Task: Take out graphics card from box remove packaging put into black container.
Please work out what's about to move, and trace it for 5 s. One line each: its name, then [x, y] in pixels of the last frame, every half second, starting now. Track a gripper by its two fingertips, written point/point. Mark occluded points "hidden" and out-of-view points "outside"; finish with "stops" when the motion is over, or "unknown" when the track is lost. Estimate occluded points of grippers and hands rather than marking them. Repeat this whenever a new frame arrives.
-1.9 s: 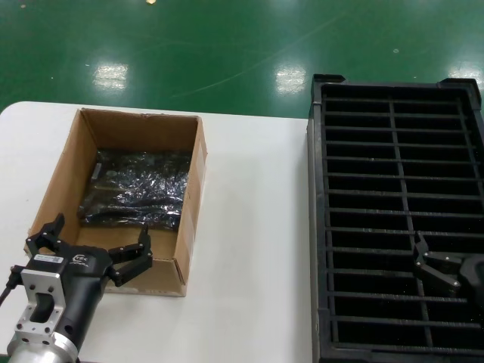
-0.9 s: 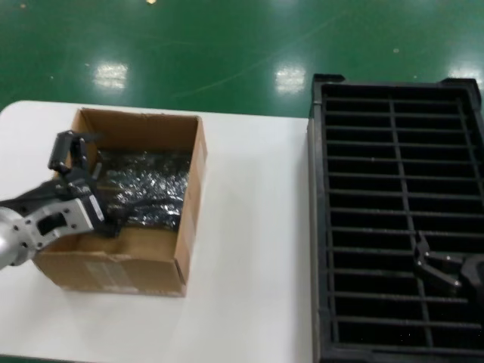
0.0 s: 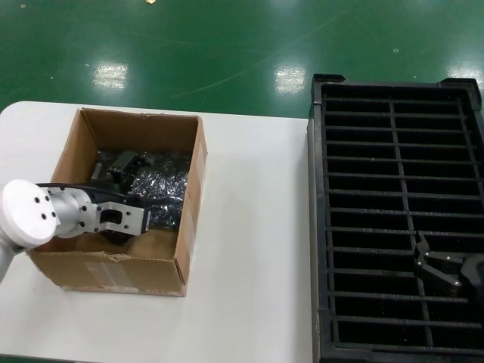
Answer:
translucent anti-static bag: [136, 188] [137, 190] [137, 189] [137, 181] [138, 172] [144, 150] [151, 129] [169, 147] [187, 166] [194, 173] [194, 172]
graphics card: [130, 189] [131, 190] [131, 190] [132, 181] [132, 172] [136, 151] [140, 129] [157, 148] [173, 167] [180, 174] [181, 174]
robot's left gripper: [143, 159]/[137, 220] [139, 159]/[135, 203] [141, 177]/[139, 202] [137, 182]/[137, 189] [129, 151]/[128, 155] [112, 99]/[112, 103] [131, 109]/[131, 113] [189, 154]/[189, 158] stops
robot's right gripper: [425, 230]/outside [425, 230]/outside [425, 230]/outside [425, 230]/outside [425, 230]/outside [425, 230]/outside [425, 230]/outside [425, 230]/outside [422, 225]/outside [360, 176]/[434, 152] [327, 155]/[384, 127]

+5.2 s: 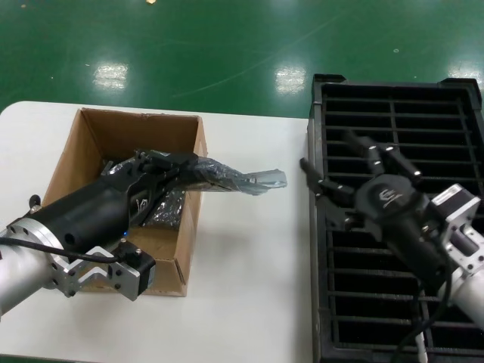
robot's right gripper: [310, 163]/[355, 136] [300, 183]/[316, 168] [287, 183]/[291, 177] [272, 175]/[274, 171] [260, 184]/[262, 180] [245, 184]/[246, 180] [242, 185]/[243, 181] [240, 184]/[241, 180] [235, 188]/[237, 181] [226, 178]/[234, 159] [220, 172]/[227, 156]

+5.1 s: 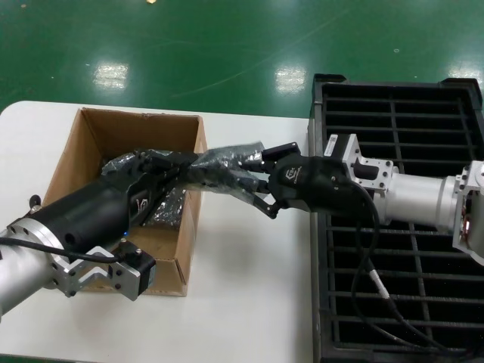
translucent anti-static bag: [187, 170] [189, 169] [198, 158] [200, 150] stops
graphics card: [180, 174] [194, 171] [235, 152] [315, 132] [385, 177] [386, 198] [388, 218] [399, 239] [413, 260] [396, 266] [396, 261]
robot's right gripper: [220, 172]/[227, 157] [237, 169]/[240, 161] [286, 147]/[290, 138] [368, 133]/[374, 123] [430, 180]/[434, 168] [421, 224]/[422, 213] [407, 210]/[409, 200] [417, 208]/[418, 198] [429, 242]/[429, 231] [410, 259]/[411, 248] [416, 247]/[418, 237]

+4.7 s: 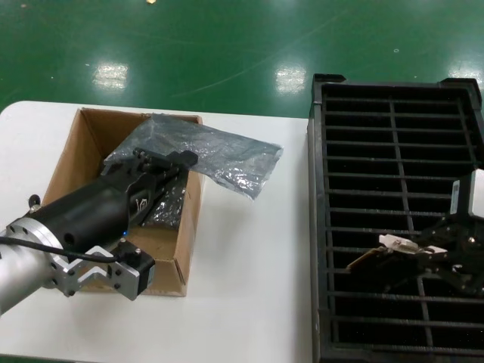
translucent anti-static bag: [198, 154] [198, 154] [198, 154] [198, 154] [198, 154] [198, 154] [198, 154] [203, 154] [228, 169] [255, 233] [246, 229]
graphics card: [395, 263] [397, 260] [402, 265] [396, 269] [388, 273] [380, 277] [376, 278] stops
robot's left gripper: [191, 155]/[190, 159] [191, 155]/[190, 159] [191, 155]/[190, 159] [191, 155]/[190, 159] [191, 155]/[190, 159] [191, 155]/[190, 159] [191, 155]/[190, 159] [191, 155]/[190, 159] [219, 153]/[220, 158] [243, 228]/[246, 232] [234, 206]/[240, 209]
robot's right gripper: [413, 251]/[414, 240] [415, 248]/[417, 238] [420, 253]/[421, 243] [427, 258]/[429, 247] [408, 258]/[408, 248] [398, 268]/[397, 258] [412, 258]/[415, 219] [432, 224]/[466, 161] [434, 229]/[477, 154] stops

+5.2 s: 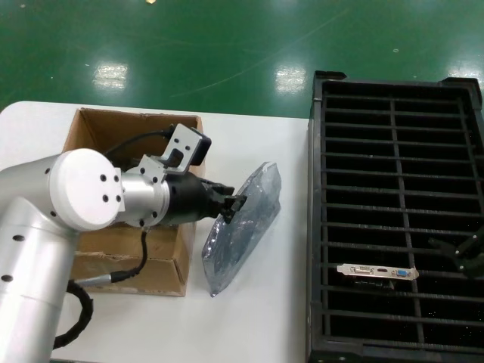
translucent anti-static bag: [242, 227] [233, 230] [238, 239] [244, 248] stops
robot's left gripper: [236, 189]/[242, 193] [208, 103]/[232, 122] [104, 14]/[148, 77] [125, 42]/[182, 110] [131, 75]/[199, 135] [119, 111]/[195, 156] [93, 156]/[173, 182] [65, 209]/[146, 217] [63, 212]/[144, 220] stops
robot's right gripper: [434, 232]/[480, 153] [434, 232]/[480, 153] [431, 231]/[478, 152] [399, 218]/[452, 145] [380, 203]/[444, 141] [382, 194]/[457, 147] [400, 200]/[482, 173] [421, 224]/outside stops

